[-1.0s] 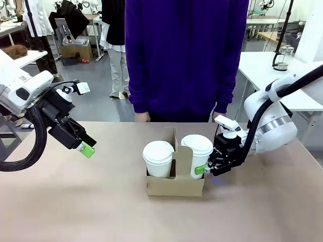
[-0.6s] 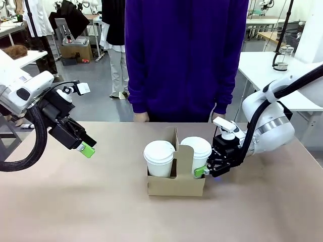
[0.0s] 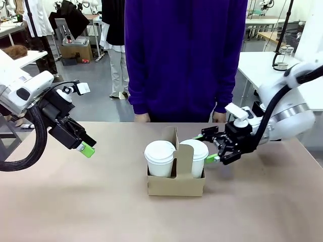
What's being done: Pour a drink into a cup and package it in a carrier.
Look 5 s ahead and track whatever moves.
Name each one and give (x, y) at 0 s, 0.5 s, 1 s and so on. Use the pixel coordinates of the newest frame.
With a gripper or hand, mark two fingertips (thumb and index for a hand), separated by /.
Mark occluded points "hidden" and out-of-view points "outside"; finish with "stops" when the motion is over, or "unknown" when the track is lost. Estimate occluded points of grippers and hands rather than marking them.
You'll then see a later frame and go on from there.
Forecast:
white lidded paper cup: (194, 163) (194, 163) (194, 163) (194, 163) (194, 160) (198, 145) (201, 130) (206, 109) (216, 81) (237, 69) (263, 63)
white lidded paper cup: (160, 163) (160, 163) (160, 163) (160, 163) (162, 161) (170, 148) (178, 135) (195, 115) (225, 85) (252, 70) (279, 62)
brown cardboard cup carrier: (176, 169) (176, 169) (176, 169) (176, 169) (177, 166) (182, 154) (188, 142) (199, 121) (220, 91) (243, 75) (270, 67)
hand on the left: (149, 128)/(145, 134) (149, 128)/(145, 134) (149, 127)/(145, 133) (151, 120)/(148, 126) (157, 111)/(155, 116) (170, 106)/(168, 111) (184, 101)/(181, 106) (202, 88)/(200, 92) (224, 64)/(226, 67) (249, 52)/(250, 55) (278, 48)/(281, 50)
robot's right gripper: (191, 145)/(203, 162) (236, 124)/(240, 138) (302, 134)/(296, 141) (306, 141)/(300, 146) stops

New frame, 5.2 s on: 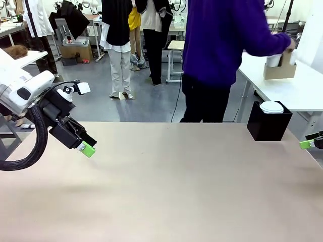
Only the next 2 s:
white lidded paper cup: (274, 62) (281, 62) (288, 62) stops
brown cardboard cup carrier: (281, 65) (286, 65) (292, 64) stops
hand on the left: (291, 48)/(294, 50) (293, 50)/(297, 50) (296, 52)/(301, 50) (260, 77)/(260, 78) (232, 96)/(230, 98)

